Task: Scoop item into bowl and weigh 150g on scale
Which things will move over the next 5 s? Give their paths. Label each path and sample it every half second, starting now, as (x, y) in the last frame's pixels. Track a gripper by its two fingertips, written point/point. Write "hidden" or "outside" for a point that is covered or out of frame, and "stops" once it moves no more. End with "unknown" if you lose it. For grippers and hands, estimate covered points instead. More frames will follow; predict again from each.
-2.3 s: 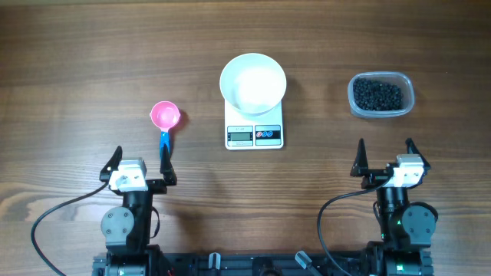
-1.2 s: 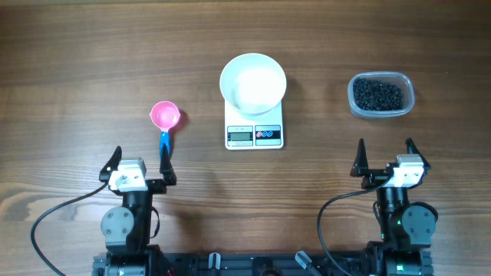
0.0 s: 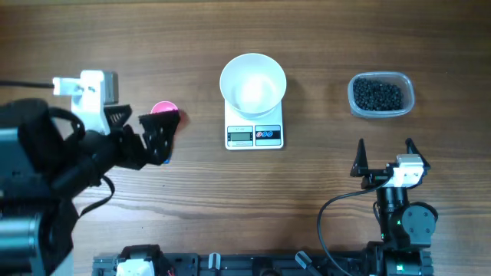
robot's left gripper: (135, 110)/(182, 117) (129, 129)/(170, 113) (140, 152)/(177, 136) (135, 155)/(168, 137) (137, 159)/(170, 140) (137, 158)/(170, 139) (137, 158)/(170, 139) (140, 156)/(170, 139) (156, 145)/(179, 135) (163, 138)/(179, 133) (168, 135)/(172, 134)

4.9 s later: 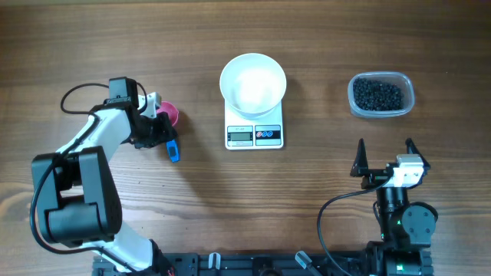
pink scoop with blue handle: (166, 124) (163, 116) (183, 103) (192, 79) (201, 55) (209, 52) (209, 53) (209, 53) (209, 53) (249, 53) (332, 59)
robot's left gripper: (166, 136)/(173, 133) (173, 127)/(173, 127) (203, 120)/(203, 120) (202, 114)/(202, 114) (227, 63)/(227, 63) (244, 64)/(244, 64) (239, 60)/(239, 60) (239, 61)/(239, 61) (239, 61)/(239, 61) (235, 78)/(247, 61) (204, 141)/(237, 127)
robot's right gripper: (362, 140)/(406, 140) (362, 140)/(406, 140) (355, 140)/(398, 136) (350, 150)/(368, 142) (290, 111)/(290, 119) (240, 82)/(240, 90) (243, 77)/(242, 82) (243, 78)/(242, 82) (242, 81)/(242, 83) (264, 68)/(264, 69) (346, 90)/(347, 91)

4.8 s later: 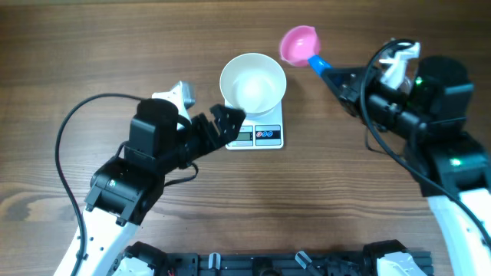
pink scoop with blue handle: (308, 53) (367, 69) (382, 40) (381, 31) (377, 39) stops
robot's left gripper: (216, 124)/(245, 111) (198, 149)/(235, 140) (192, 138)/(232, 131) (223, 161)/(263, 162) (217, 147)/(255, 142) (211, 142)/(249, 138) (221, 135)/(257, 133) stops
robot's right gripper: (322, 74)/(323, 75) (374, 85)/(377, 86) (384, 62)/(386, 63) (381, 58)/(383, 59) stops

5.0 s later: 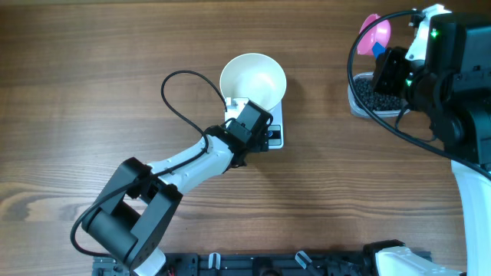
pink scoop with blue handle: (377, 41) (376, 43) (378, 33) hidden hidden hidden hidden hidden hidden (395, 7) (384, 20)
robot's left gripper: (222, 132)/(256, 132) (222, 133)/(256, 133) (199, 138)/(239, 142) (196, 138)/(237, 144) (197, 138)/(237, 144) (197, 138)/(237, 144) (197, 138)/(237, 144) (197, 138)/(237, 144) (197, 138)/(237, 144) (185, 129)/(224, 133) (203, 117)/(243, 125)
robot's right gripper: (380, 59)/(382, 59) (380, 59)/(382, 60) (380, 60)/(382, 61) (388, 11)/(390, 11) outside outside outside outside outside (384, 40)/(387, 40) (389, 36)/(391, 36)

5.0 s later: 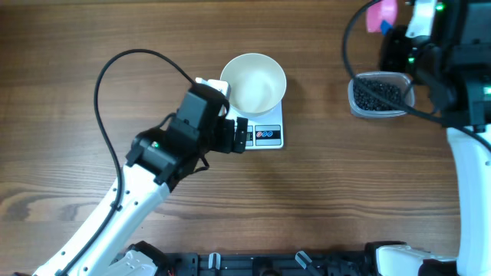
pink scoop with blue handle: (384, 20) (394, 20) (393, 25) (391, 41) (390, 42) (391, 42) (392, 34) (393, 17) (422, 14) hidden hidden
robot's right gripper: (389, 36)/(391, 36) (400, 37)/(402, 37) (398, 41)/(401, 41) (397, 55)/(399, 55) (397, 56)/(399, 56) (397, 56)/(399, 56) (397, 56)/(399, 56) (399, 28)/(401, 29) (421, 28)/(424, 29) outside outside

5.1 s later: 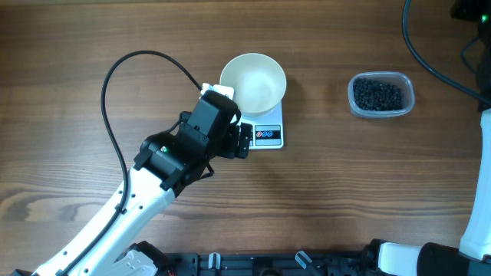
pink scoop with blue handle: hidden hidden hidden hidden hidden (430, 45) (417, 60) (404, 78) (396, 90) (391, 95) (388, 96)
robot's right gripper: outside outside outside outside outside (440, 42)/(442, 43) (419, 73)/(421, 73) (404, 90)/(406, 90) (397, 100)/(399, 100) (387, 104)/(389, 105) (389, 104)/(391, 104)

